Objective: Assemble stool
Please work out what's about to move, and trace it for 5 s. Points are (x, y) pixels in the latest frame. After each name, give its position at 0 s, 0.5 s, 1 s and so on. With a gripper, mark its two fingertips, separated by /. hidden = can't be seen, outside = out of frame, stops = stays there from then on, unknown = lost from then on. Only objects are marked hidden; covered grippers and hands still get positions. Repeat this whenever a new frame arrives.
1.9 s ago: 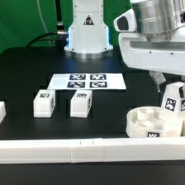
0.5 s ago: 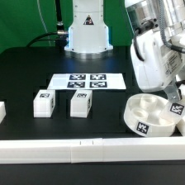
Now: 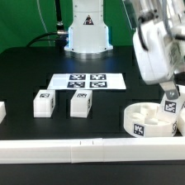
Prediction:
gripper: (180, 83)/(174, 95) (170, 70)/(167, 79) (142, 74)/(151, 81) (128, 76)/(138, 80) (116, 79)/(136, 82) (107, 81)/(139, 78) (93, 86)/(132, 79) (61, 94)/(99, 86) (53, 96)/(89, 89) (47, 101)/(79, 97) (55, 94)/(85, 91)

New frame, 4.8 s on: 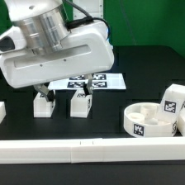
white stool leg: (82, 103) (82, 103) (82, 103) (82, 103) (82, 103) (82, 103) (82, 103) (83, 102) (88, 94) (93, 90) (98, 86)
gripper: (54, 100)/(85, 94) (60, 91)/(89, 88) (66, 90)/(94, 92) (67, 91)/(95, 92) (64, 94)/(93, 95) (65, 95)/(93, 95) (65, 102)/(94, 102) (73, 105)/(89, 105) (85, 89)/(100, 89) (85, 90)/(100, 91) (90, 86)/(107, 86)

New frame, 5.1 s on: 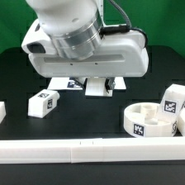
white stool leg: (99, 85) (111, 86) (116, 83) (126, 88) (133, 93) (134, 98) (134, 100) (133, 100) stops
gripper: (90, 88)/(107, 88) (100, 85)/(119, 84) (107, 77)/(125, 76) (121, 80)/(140, 79) (126, 85)/(146, 84) (125, 92)/(144, 91) (125, 94)/(144, 93) (115, 90)/(152, 89) (115, 87)/(153, 85) (116, 90)/(152, 88) (113, 93)/(148, 91)

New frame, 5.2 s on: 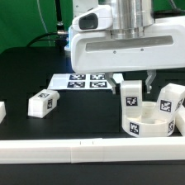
white stool leg: (132, 100) (130, 100) (131, 98) (131, 98) (129, 98) (131, 97) stops
gripper: (120, 93)/(142, 92) (123, 93)/(141, 93) (130, 90)/(142, 94) (133, 90)/(141, 95) (137, 90)/(134, 96) (141, 91)/(132, 97) (151, 71)/(138, 82) (142, 75)/(150, 83) (138, 74)/(166, 77) (131, 75)/(170, 71) (130, 77)/(166, 70)

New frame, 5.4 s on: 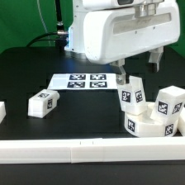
round white stool seat: (151, 120) (151, 120) (150, 119) (151, 119) (153, 123) (154, 124) (156, 125) (155, 124) (154, 124) stops
white stool leg: (169, 106) (169, 106) (168, 105) (167, 105) (159, 110) (145, 112) (138, 108) (137, 107) (138, 109) stops
white stool leg: (132, 96) (132, 96) (133, 95) (134, 95) (138, 95) (143, 95) (153, 95) (151, 95) (154, 97) stops
gripper: (126, 82)/(150, 73) (120, 90)/(143, 81) (129, 91)/(143, 86) (128, 90)/(144, 87) (128, 89)/(146, 89) (136, 88)/(150, 90) (146, 87)/(152, 90) (150, 86)/(149, 90) (156, 74)/(161, 78) (151, 73)/(169, 75) (146, 75)/(182, 72)

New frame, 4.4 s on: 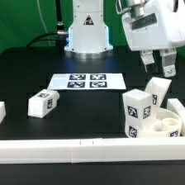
white stool leg: (138, 110) (138, 110) (138, 110) (138, 110) (138, 110) (138, 110) (138, 110) (138, 110) (135, 105) (133, 102) (132, 101)
white stool leg: (155, 97) (155, 97) (155, 97) (155, 97) (155, 97) (155, 97) (155, 97) (156, 97) (159, 98) stops
gripper: (153, 73)/(168, 75) (147, 74)/(182, 71) (143, 77)/(180, 71) (146, 81)/(175, 73) (150, 83)/(166, 74) (145, 88)/(157, 79) (147, 87)/(154, 82) (144, 87)/(156, 83) (148, 85)/(165, 84) (152, 84)/(170, 84) (154, 83)/(171, 85)

